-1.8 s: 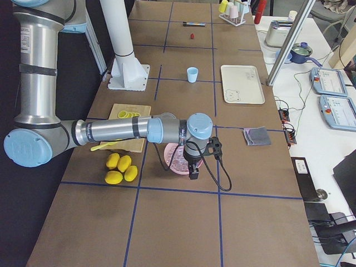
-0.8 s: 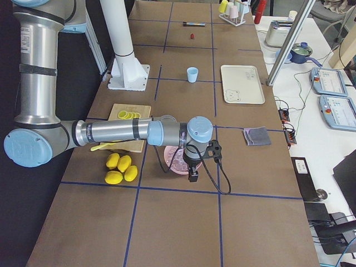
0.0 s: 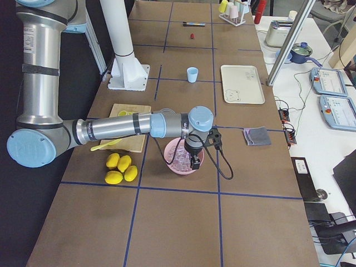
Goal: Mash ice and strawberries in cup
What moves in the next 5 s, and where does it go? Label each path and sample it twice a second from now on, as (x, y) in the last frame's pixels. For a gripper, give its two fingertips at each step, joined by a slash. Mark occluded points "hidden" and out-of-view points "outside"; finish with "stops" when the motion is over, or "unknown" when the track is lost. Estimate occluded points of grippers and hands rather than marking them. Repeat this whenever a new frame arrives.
clear ice cube: hidden hidden hidden (190, 158) (190, 158) (190, 158) (193, 151) (197, 141) (201, 130) (198, 102) (193, 71)
robot's right gripper: (188, 149)/(192, 166) (186, 139)/(190, 155) (186, 140)/(191, 154) (187, 143)/(191, 158) (185, 145)/(188, 159) (184, 148)/(187, 159) (184, 149)/(187, 159) (188, 151)/(189, 154) (198, 130)/(199, 133) (199, 87)/(198, 90) (192, 67)/(191, 70)

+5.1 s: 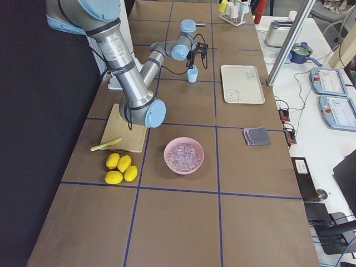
clear ice cube: (180, 152) (180, 152) (180, 152) (180, 152) (180, 152) (180, 152) (180, 152) (180, 152) (180, 152) (181, 150) (182, 143)
robot's right gripper: (192, 66)/(191, 69) (192, 66)/(191, 69) (193, 62)/(190, 71) (198, 72)/(194, 84) (186, 109)/(183, 124) (180, 132)/(175, 146) (184, 141)/(175, 153) (186, 144)/(176, 153) (185, 145)/(176, 154) (184, 147)/(175, 154) (182, 149)/(177, 153)

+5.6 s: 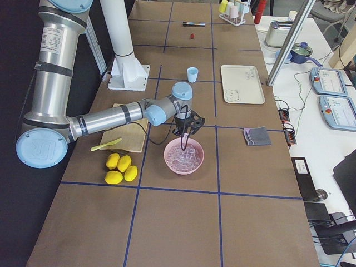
clear ice cube: (184, 135) (188, 97) (191, 70) (192, 69) (192, 68) (193, 67) hidden hidden hidden hidden hidden
robot's right gripper: (184, 133)/(182, 136) (193, 97)/(190, 100) (189, 65)/(186, 68) (189, 60)/(187, 62) (192, 62)/(191, 64) (191, 65)/(190, 67) (192, 60)/(186, 68) (197, 75)/(189, 85) (192, 105)/(188, 118) (183, 130)/(181, 144) (181, 142)/(183, 157)

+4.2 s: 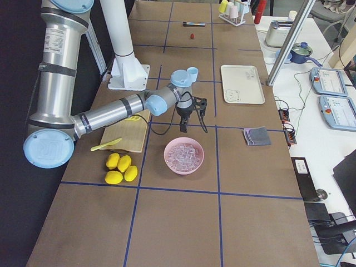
clear ice cube: (184, 160) (184, 160) (184, 160) (184, 160) (184, 160) (184, 160) (184, 150) (186, 123) (188, 97) (189, 83) (190, 77)
robot's right gripper: (187, 118)/(185, 132) (182, 135)/(181, 150) (181, 146)/(184, 160) (179, 149)/(183, 163) (179, 151)/(183, 162) (180, 152)/(183, 163) (181, 156)/(182, 159) (185, 139)/(186, 142) (191, 101)/(191, 104) (191, 69)/(190, 72) (196, 62)/(195, 65)

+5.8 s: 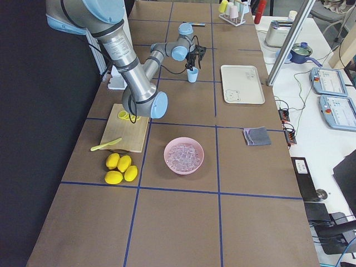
robot's left gripper: outside outside (188, 3)/(185, 6) (190, 19)/(187, 24) (195, 28)/(192, 33) (194, 32)/(192, 38) (193, 33)/(192, 39) (193, 34)/(192, 39) (193, 35)/(191, 39) (192, 37)/(192, 39) (195, 41)/(195, 42)
robot's right gripper: (193, 66)/(191, 70) (196, 60)/(191, 70) (198, 65)/(192, 76) (194, 85)/(190, 97) (193, 88)/(189, 101) stops

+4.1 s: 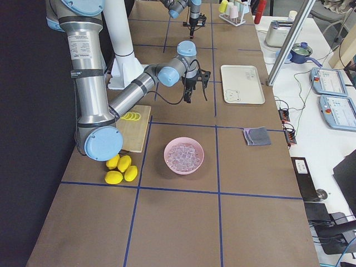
red strawberry: (192, 36) (192, 40) (192, 43) (192, 45) hidden hidden hidden hidden hidden hidden hidden
robot's left gripper: (193, 35)/(191, 39) (193, 37)/(192, 39) (195, 43)/(195, 45) (189, 59)/(189, 60) (193, 64)/(193, 65) (193, 63)/(194, 65) (194, 61)/(195, 63) (199, 41)/(198, 44) (205, 21)/(203, 24) (205, 17)/(204, 21) (204, 17)/(204, 21)
robot's right gripper: (193, 90)/(189, 102) (193, 90)/(189, 102) (192, 90)/(188, 102) (191, 94)/(186, 106) (191, 94)/(186, 106) (191, 93)/(186, 106) (191, 94)/(186, 106) (190, 98)/(186, 110) (189, 106)/(185, 120) (187, 111)/(183, 125) (187, 111)/(183, 125)

